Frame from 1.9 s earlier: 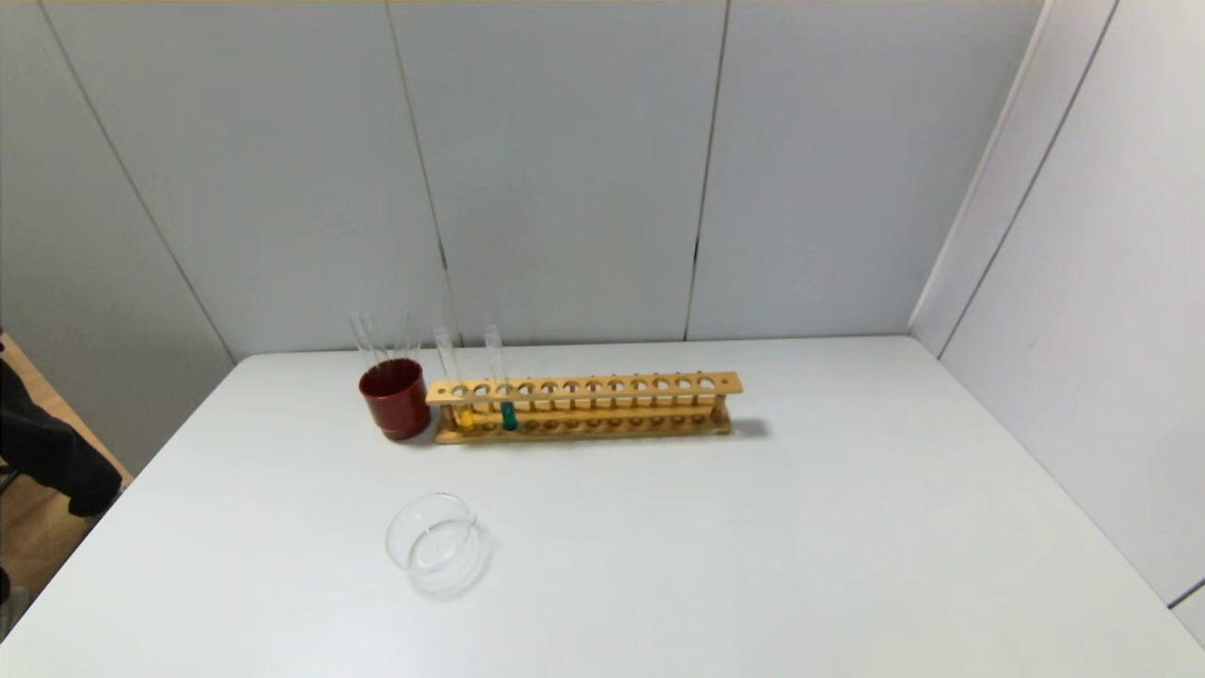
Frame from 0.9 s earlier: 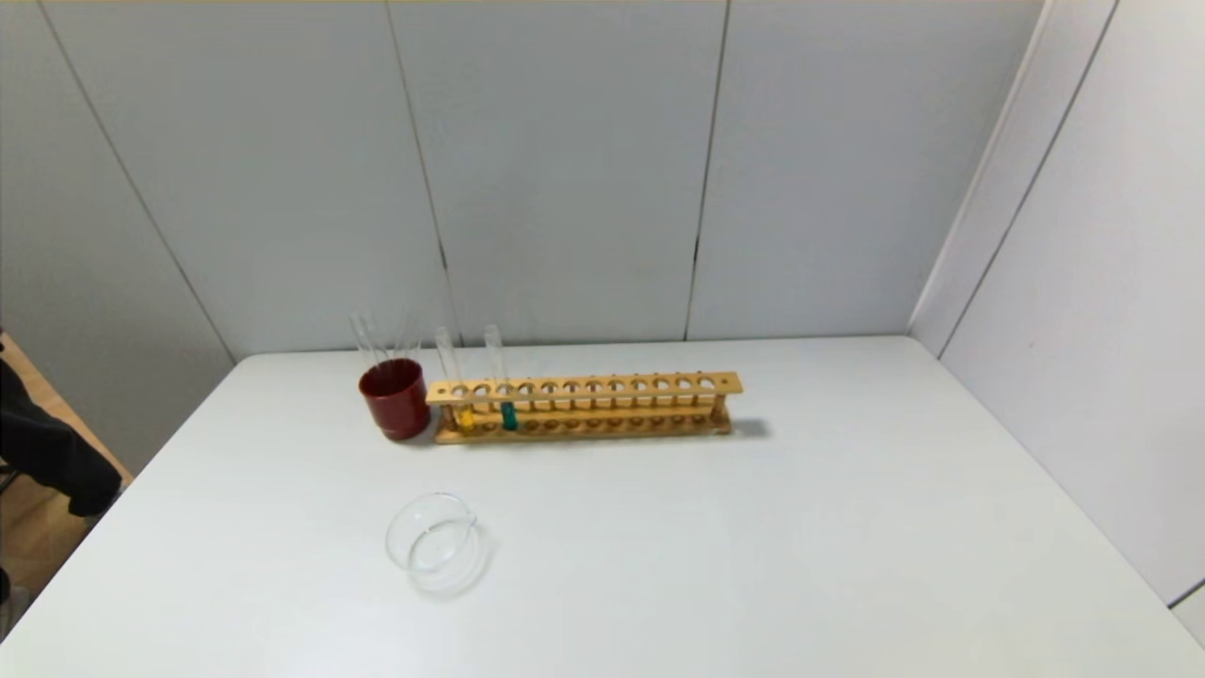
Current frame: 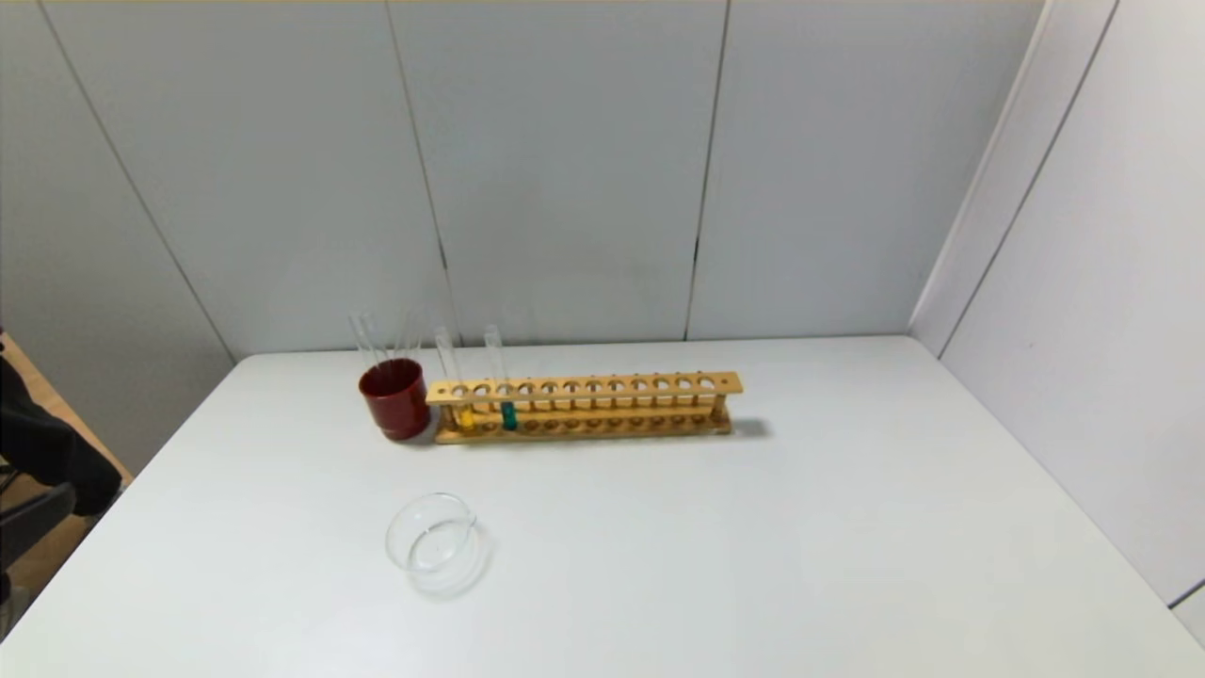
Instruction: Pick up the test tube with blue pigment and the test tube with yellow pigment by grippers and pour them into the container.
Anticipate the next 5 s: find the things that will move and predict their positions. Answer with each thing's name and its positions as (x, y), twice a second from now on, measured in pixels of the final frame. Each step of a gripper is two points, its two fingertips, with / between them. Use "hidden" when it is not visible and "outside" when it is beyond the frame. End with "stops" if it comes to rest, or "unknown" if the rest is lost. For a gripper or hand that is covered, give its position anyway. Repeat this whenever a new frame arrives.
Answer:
test tube with yellow pigment: (454, 379) (454, 379) (454, 379) (454, 379) (454, 379) (454, 379) (454, 379) (454, 379) (456, 379) (459, 379) (446, 337)
robot's left gripper: outside/(74, 488) (133, 342)/(239, 357) (259, 356)/(336, 361) (327, 369)/(396, 373) (379, 373)/(442, 379) (407, 372)/(467, 379) (420, 369)/(479, 376) (427, 367)/(484, 372) (446, 368)/(471, 370) (459, 371)/(468, 372) (448, 332)/(458, 333)

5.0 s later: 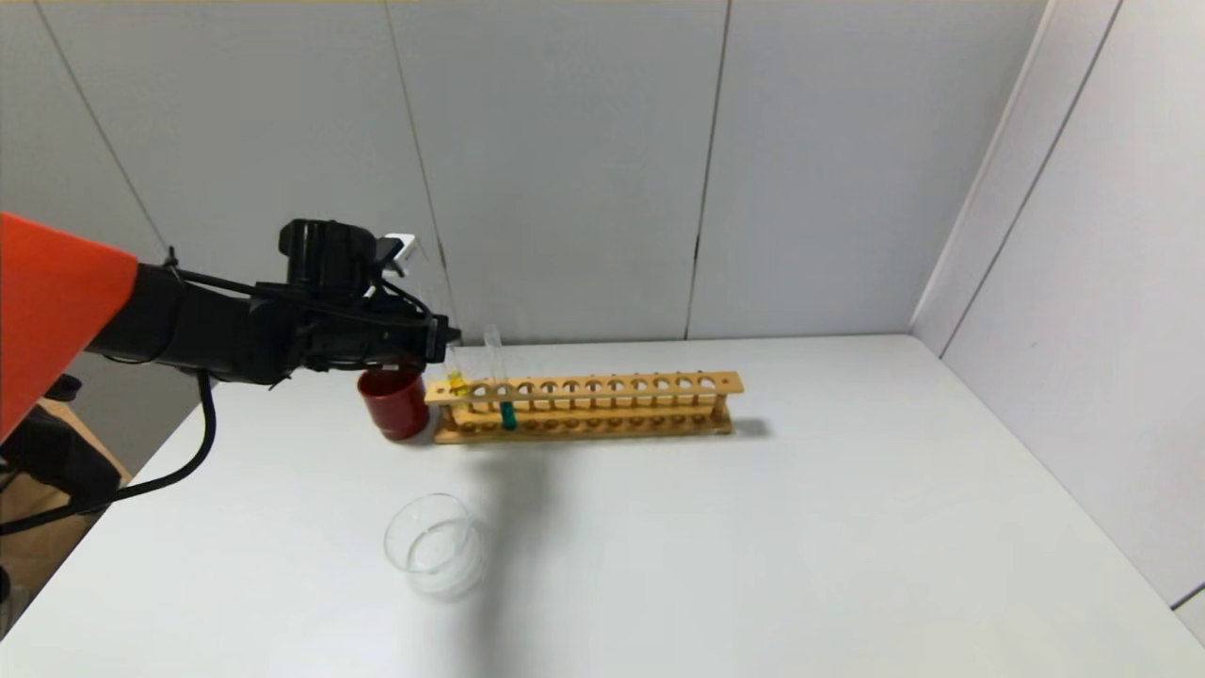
test tube with yellow pigment: (446, 337) (417, 285) (341, 316) (297, 375) (265, 419) (263, 414) (264, 405) (276, 404) (303, 428) (331, 447) (343, 454)
robot's left gripper: (448, 332)/(458, 333) (418, 267)/(429, 269) (350, 310)/(363, 316) (269, 395)/(281, 407) (285, 413)/(294, 428) (279, 403)/(285, 419) (299, 408)/(301, 425) (316, 417)/(317, 434) (337, 423)/(336, 438) (360, 446)/(358, 460) (364, 450)/(361, 465)

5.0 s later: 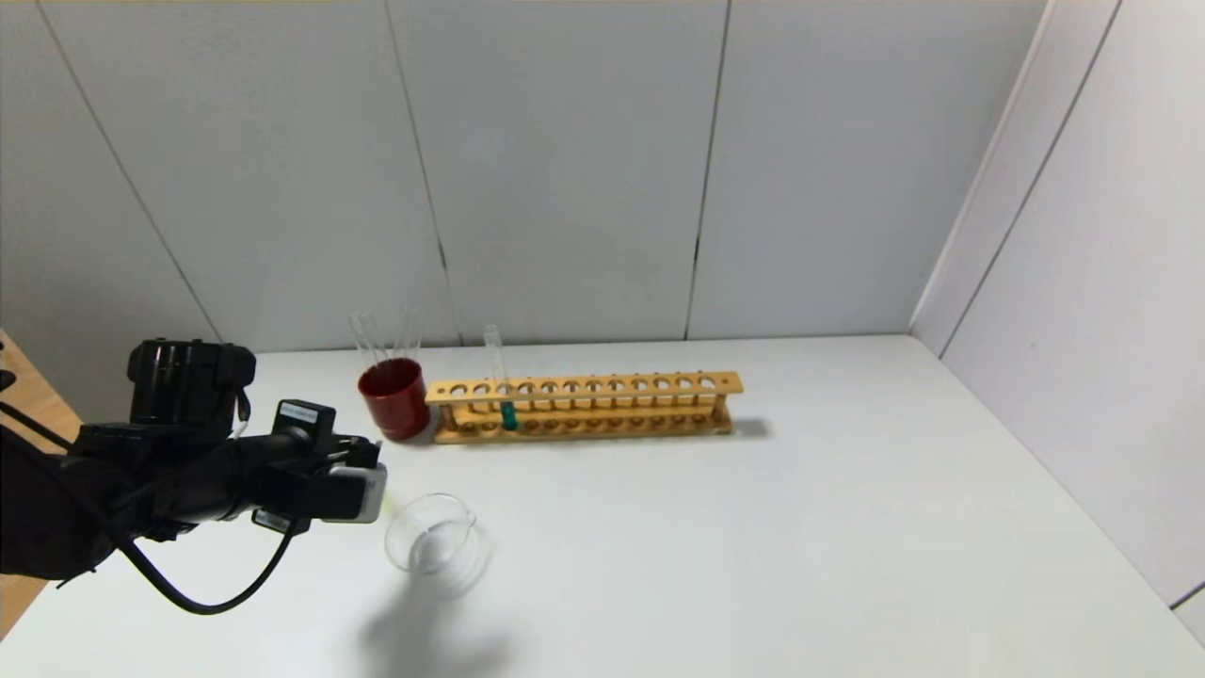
test tube with yellow pigment: (343, 454) (350, 456) (365, 454) (375, 457) (382, 460) (382, 461) (378, 460) (375, 460) (378, 455) (383, 437) (384, 416)
robot's left gripper: (364, 450)/(361, 465) (366, 449)/(361, 463) (370, 440)/(366, 453) (383, 451)/(378, 464) (389, 442)/(383, 455) (392, 438)/(385, 450) (388, 443)/(381, 454) (387, 449)/(379, 460) (391, 445)/(383, 456) (403, 436)/(395, 446) (403, 424)/(395, 433)

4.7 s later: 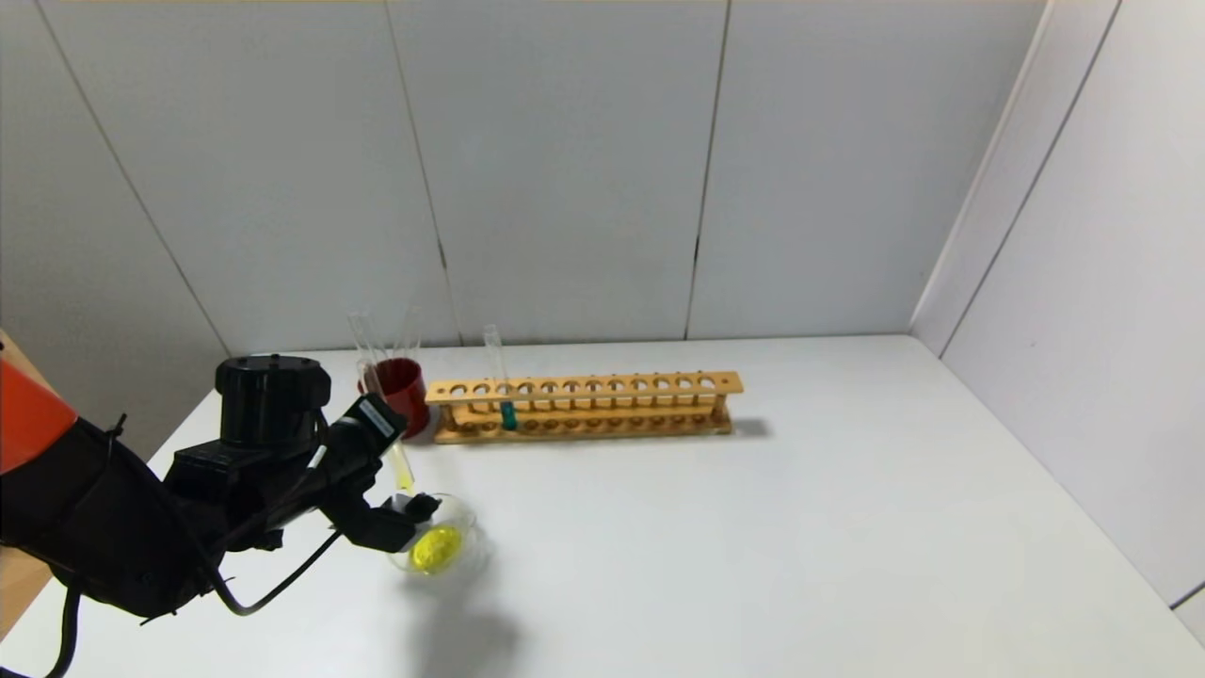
test tube with yellow pigment: (386, 426) (382, 407) (378, 390) (372, 376) (342, 361) (303, 323) (313, 294) (352, 307) (369, 323) (375, 329) (381, 335)
robot's left gripper: (403, 428)/(395, 437) (402, 414)/(393, 423) (397, 394)/(387, 402) (388, 383)/(377, 390) (378, 369)/(368, 377) (320, 322)/(320, 336) (308, 263)/(320, 276) (350, 313)/(365, 319) (377, 299)/(390, 303) (389, 304)/(402, 306) (391, 314)/(403, 317)

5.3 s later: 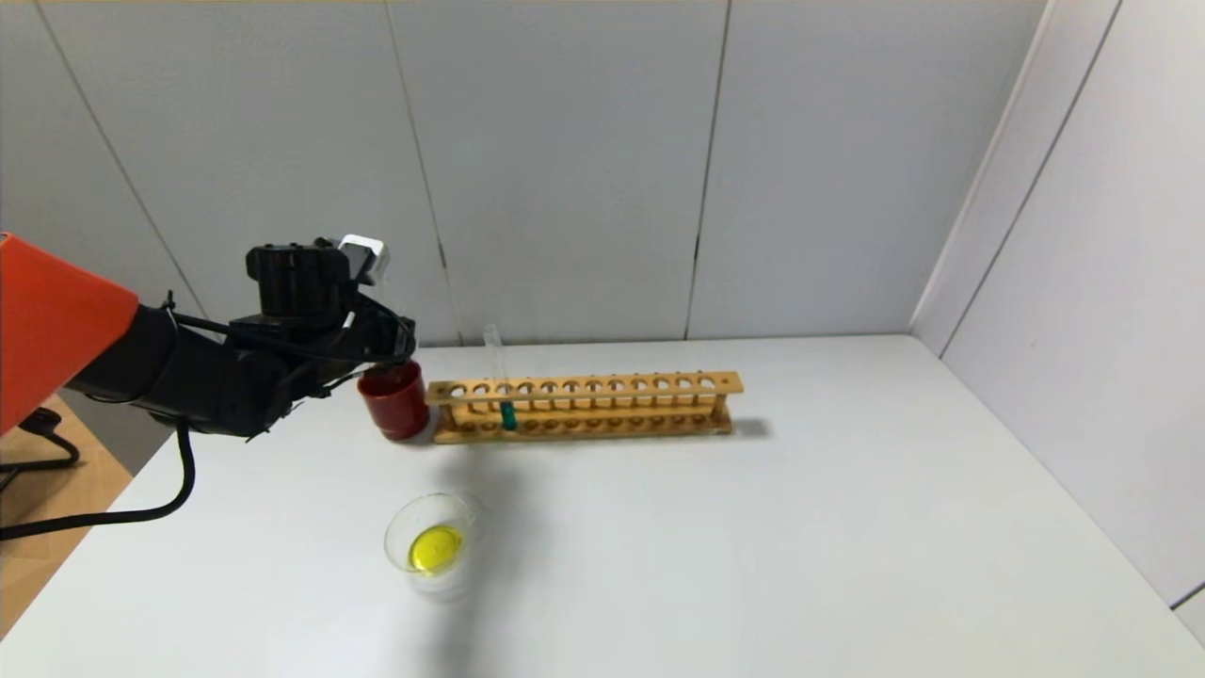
test tube with yellow pigment: (382, 341) (377, 368) stops
robot's left gripper: (391, 320)/(404, 323) (368, 312)/(421, 323) (343, 292)/(420, 315) (348, 324)/(431, 341) (376, 375)/(462, 381) (423, 374)/(503, 383) (456, 369)/(530, 377) (464, 368)/(533, 373) (483, 368)/(528, 372) (503, 373)/(514, 374) (503, 350)/(514, 352)

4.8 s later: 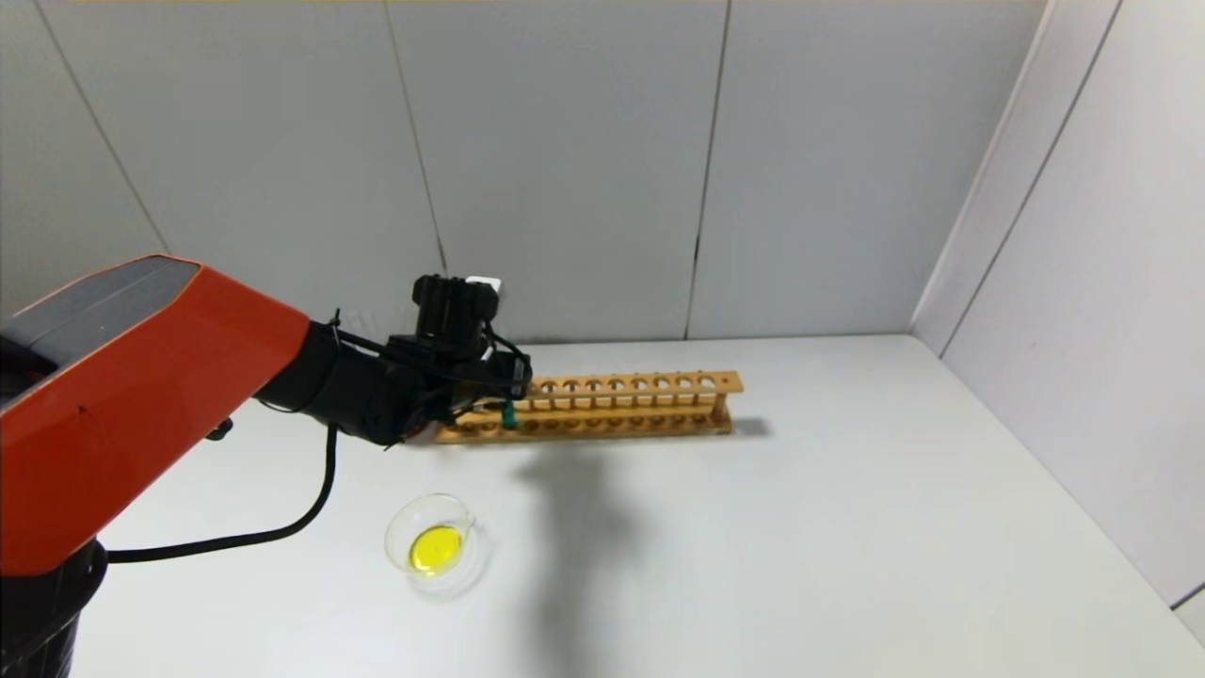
test tube with blue pigment: (503, 375) (496, 332) (456, 332) (413, 334) (367, 349) (309, 399) (291, 416) (298, 431) (310, 453) (328, 461) (339, 461)
robot's left gripper: (504, 364)/(514, 366) (500, 319)/(511, 321) (479, 275)/(491, 278) (433, 269)/(447, 275) (382, 352)/(395, 361) (319, 403)/(329, 415) (302, 405)/(307, 420) (318, 413)/(319, 428) (315, 440)/(314, 456) (335, 447)/(333, 462) (347, 447)/(343, 461)

